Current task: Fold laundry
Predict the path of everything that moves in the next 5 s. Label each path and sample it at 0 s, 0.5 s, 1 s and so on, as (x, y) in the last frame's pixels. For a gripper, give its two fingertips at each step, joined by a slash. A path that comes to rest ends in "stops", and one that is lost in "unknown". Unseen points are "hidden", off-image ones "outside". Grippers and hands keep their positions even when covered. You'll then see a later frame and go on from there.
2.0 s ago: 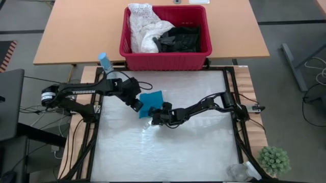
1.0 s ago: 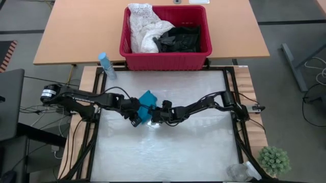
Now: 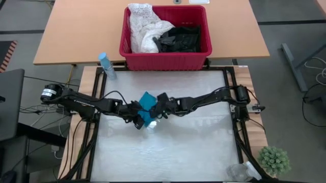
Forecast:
teal cloth: (147, 109) (147, 109) (147, 109) (147, 109) (148, 110) (149, 112) (151, 114) stops
robot's left gripper: (143, 119)/(144, 119) (143, 118)/(144, 119) (143, 118)/(144, 118) (143, 118)/(144, 118) (143, 120)/(143, 120) (144, 121)/(144, 121) (145, 126)/(146, 128) (143, 129)/(146, 133) (144, 113)/(147, 117) (144, 112)/(148, 117) (141, 112)/(144, 117)
robot's right gripper: (151, 107)/(156, 104) (155, 106)/(160, 103) (154, 106)/(160, 102) (155, 107)/(156, 106) (156, 107)/(156, 107) (162, 113)/(162, 113) (163, 116)/(164, 115) (160, 119)/(162, 116) (151, 108)/(153, 105) (156, 113)/(158, 110) (159, 115)/(161, 112)

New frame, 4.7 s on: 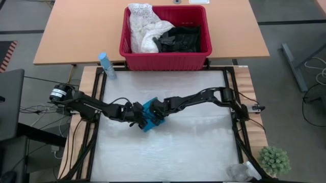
robot's left gripper: (142, 112)/(146, 116) (141, 110)/(145, 115) (144, 104)/(148, 108) (144, 104)/(148, 107) (145, 108)/(149, 111) (145, 102)/(149, 104) (146, 97)/(149, 100) (150, 94)/(154, 99) (151, 95)/(154, 101) (150, 98)/(152, 104) (150, 103)/(152, 108)
robot's right gripper: (158, 115)/(159, 113) (159, 112)/(161, 109) (152, 111)/(154, 108) (157, 118)/(158, 116) (161, 120)/(162, 117) (161, 115)/(162, 112) (178, 111)/(179, 107) (192, 108)/(194, 102) (194, 105)/(198, 101) stops

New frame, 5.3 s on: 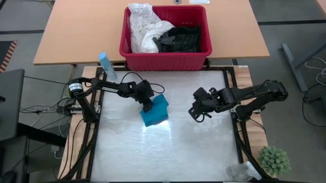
teal cloth: (154, 111) (155, 94) (156, 77) (156, 103) (155, 112) (154, 112) stops
robot's left gripper: (151, 106)/(151, 106) (155, 87)/(155, 87) (153, 74)/(153, 74) (154, 106)/(154, 106) (151, 118)/(151, 123) (143, 102)/(145, 108) (142, 103)/(145, 108) (148, 107)/(150, 112) stops
robot's right gripper: (192, 104)/(197, 100) (192, 102)/(197, 97) (194, 97)/(199, 92) (191, 102)/(196, 97) (179, 112)/(182, 107) (166, 112)/(170, 108) (162, 116)/(167, 113) (163, 114)/(164, 113) (159, 106)/(161, 104) (165, 114)/(169, 112) (159, 114)/(163, 113)

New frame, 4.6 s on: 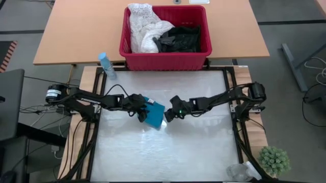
teal cloth: (152, 113) (152, 113) (151, 113) (150, 112) (149, 111) (146, 109) (144, 108) (145, 109) (147, 108) (146, 109) (144, 115)
robot's left gripper: (147, 106)/(150, 111) (147, 106)/(150, 110) (147, 106)/(150, 110) (147, 106)/(150, 110) (148, 108)/(151, 112) (141, 99)/(145, 103) (135, 92)/(139, 96) (139, 101)/(142, 105) (143, 102)/(143, 102) (142, 95)/(142, 95) (142, 111)/(142, 114)
robot's right gripper: (164, 113)/(168, 110) (159, 114)/(163, 113) (157, 118)/(161, 116) (156, 115)/(156, 114) (153, 104)/(154, 103) (156, 106)/(159, 103) (157, 105)/(159, 101) (158, 105)/(160, 101) (158, 106)/(161, 102) (158, 103)/(161, 99) (155, 105)/(156, 100)

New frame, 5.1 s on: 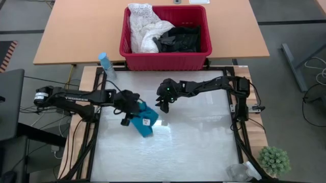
robot's left gripper: (142, 113)/(141, 117) (139, 125)/(136, 130) (124, 134)/(122, 138) (135, 130)/(135, 132) (140, 143)/(140, 143) (132, 139)/(132, 139) (130, 136)/(130, 136) (143, 134)/(143, 134) (142, 135)/(142, 135) (138, 133)/(138, 133) (127, 133)/(127, 133)
robot's right gripper: (155, 106)/(156, 101) (154, 113)/(154, 109) (151, 118)/(151, 112) (158, 115)/(160, 111) (158, 117)/(160, 112) (156, 119)/(157, 115) (149, 108)/(151, 103) (148, 96)/(149, 92) (142, 103)/(142, 99) (148, 107)/(148, 103) (156, 115)/(156, 112)

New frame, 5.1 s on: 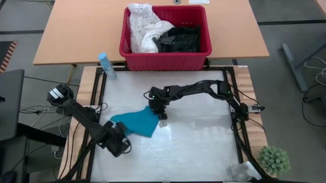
teal cloth: (139, 123) (140, 124) (142, 125) (141, 121) (140, 118) (140, 120) (142, 123) (145, 125) (146, 126) (146, 124) (145, 123)
robot's left gripper: (125, 135)/(125, 135) (131, 128)/(131, 128) (136, 136)/(136, 136) (130, 127)/(130, 127) (128, 118)/(128, 118) (129, 119)/(129, 119) (126, 118)/(126, 118) (127, 120)/(127, 120) (128, 120)/(128, 120) (129, 119)/(129, 119) (132, 121)/(132, 121)
robot's right gripper: (158, 117)/(157, 113) (161, 120)/(160, 117) (161, 120)/(160, 117) (161, 120)/(160, 117) (162, 121)/(160, 118) (163, 122)/(162, 119) (163, 127)/(162, 124) (168, 133)/(166, 130) (168, 129)/(167, 126) (164, 113)/(164, 110) (147, 125)/(147, 122)

